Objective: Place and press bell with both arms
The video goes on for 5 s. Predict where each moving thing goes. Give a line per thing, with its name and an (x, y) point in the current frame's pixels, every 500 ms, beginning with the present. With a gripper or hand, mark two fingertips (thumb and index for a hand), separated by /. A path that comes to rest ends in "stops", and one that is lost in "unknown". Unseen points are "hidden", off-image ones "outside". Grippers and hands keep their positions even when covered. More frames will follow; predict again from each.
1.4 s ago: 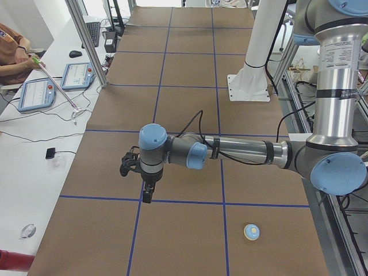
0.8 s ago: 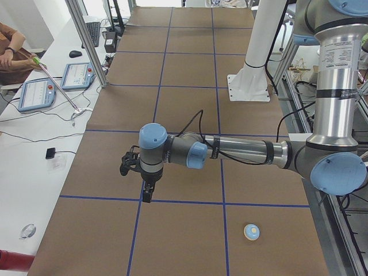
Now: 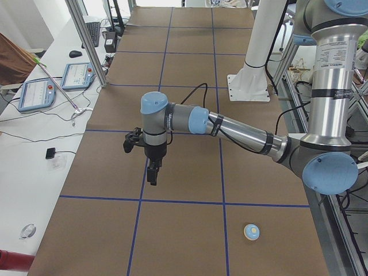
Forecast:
robot's left gripper: (154, 184)/(159, 167) (171, 163)/(172, 151) (198, 149)/(190, 142) (224, 156)/(208, 154) (245, 172)/(225, 175) (251, 200)/(231, 202) (258, 214)/(238, 217) (260, 224)/(240, 226) (261, 225)/(241, 227) (261, 229)/(241, 230) (262, 232)/(242, 234)

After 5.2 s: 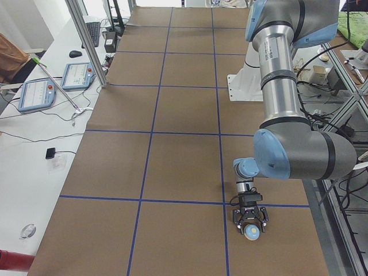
light blue bell: (251, 232) (253, 232) (256, 237) (263, 252) (226, 235) (187, 209) (160, 158) (133, 108) (140, 98) (148, 88) (154, 82)
hand on the left: outside outside outside outside outside outside outside (74, 50)/(81, 52) (69, 49)/(75, 52) (65, 48)/(70, 51) (63, 47)/(68, 51)
hand on the right: outside outside outside outside outside outside outside (91, 29)/(96, 27) (88, 30)/(93, 28) (84, 31)/(89, 30) (83, 32)/(87, 30)
robot's left gripper: (262, 233)/(243, 234) (263, 234)/(245, 235) (263, 240)/(249, 240) (272, 256)/(255, 256) (255, 250)/(238, 249) (186, 218)/(174, 213) (139, 162)/(133, 155) (131, 113)/(131, 105) (136, 89)/(139, 81) (145, 86)/(148, 79) (151, 85)/(154, 80)

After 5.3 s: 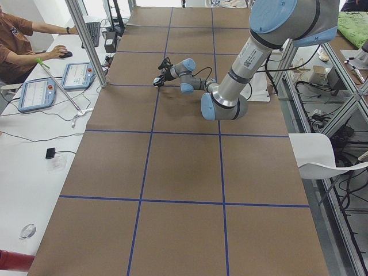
hand on the right: (83, 32)/(87, 30) (83, 32)/(87, 30) (82, 32)/(87, 30) (82, 32)/(87, 30) (85, 31)/(90, 29) (88, 29)/(94, 28) (91, 28)/(97, 27) (90, 28)/(96, 26) (88, 28)/(93, 26) (74, 33)/(81, 31) (70, 37)/(75, 35)
robot's left gripper: (154, 85)/(158, 79) (157, 85)/(162, 77) (150, 80)/(155, 71) (130, 90)/(136, 80) (121, 121)/(128, 111) (127, 149)/(135, 138) (136, 157)/(143, 144) (137, 161)/(145, 148) stops
robot's right gripper: (185, 7)/(183, 2) (185, 7)/(183, 2) (183, 7)/(181, 2) (174, 13)/(172, 8) (159, 34)/(159, 28) (158, 56)/(160, 50) (160, 69)/(161, 69) (160, 77)/(160, 77) (161, 79)/(161, 79) stops

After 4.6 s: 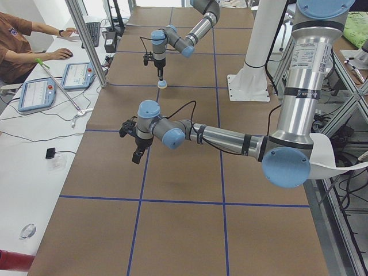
hand on the right: (71, 34)/(78, 32) (70, 38)/(75, 36) (69, 42)/(72, 40) stops
robot's left gripper: (137, 163)/(145, 149) (137, 163)/(145, 149) (137, 164)/(145, 150) (137, 175)/(146, 161) (140, 200)/(151, 182) (155, 212)/(164, 191) (156, 212)/(164, 190) (160, 214)/(167, 192) (160, 212)/(165, 190) stops
robot's right gripper: (162, 80)/(162, 80) (162, 80)/(162, 80) (158, 75)/(158, 74) (160, 59)/(160, 53) (166, 39)/(164, 32) (175, 19)/(172, 14) (183, 8)/(181, 3) (186, 3)/outside stops

